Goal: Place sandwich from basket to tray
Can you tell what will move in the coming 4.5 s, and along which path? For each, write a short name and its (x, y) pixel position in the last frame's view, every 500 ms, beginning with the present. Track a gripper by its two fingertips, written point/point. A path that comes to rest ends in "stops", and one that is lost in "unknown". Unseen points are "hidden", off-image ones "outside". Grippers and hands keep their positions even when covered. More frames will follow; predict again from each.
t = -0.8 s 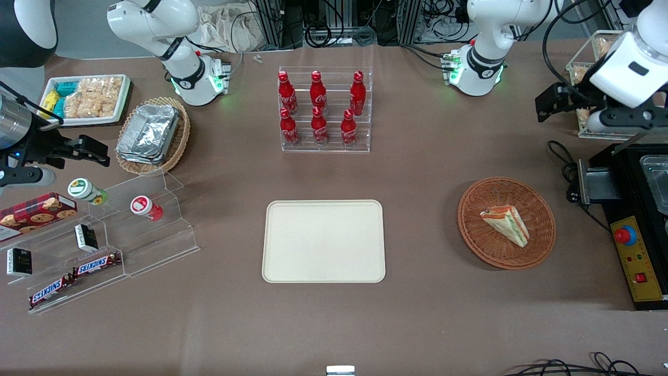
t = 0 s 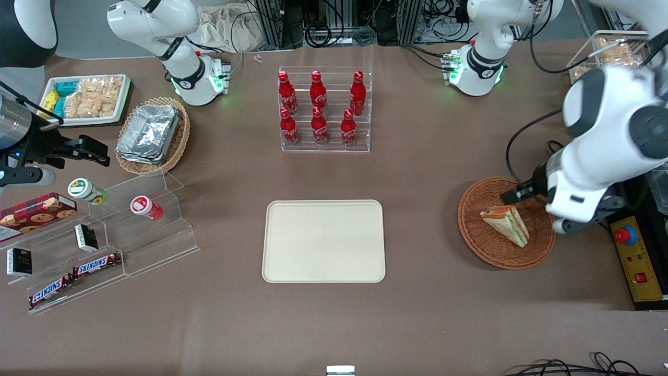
triangular sandwich: (506, 223) (506, 223) (506, 223) (510, 223) (478, 214) (413, 219) (374, 232) (369, 237) stops
gripper: (509, 204)/(541, 188) (499, 225)/(518, 203) (503, 231)/(519, 208) (511, 227)/(517, 218) (503, 218)/(510, 213) (404, 203)/(410, 203) (368, 225)/(373, 225) (358, 234)/(382, 235) (410, 223)/(445, 218) (503, 161)/(546, 160)

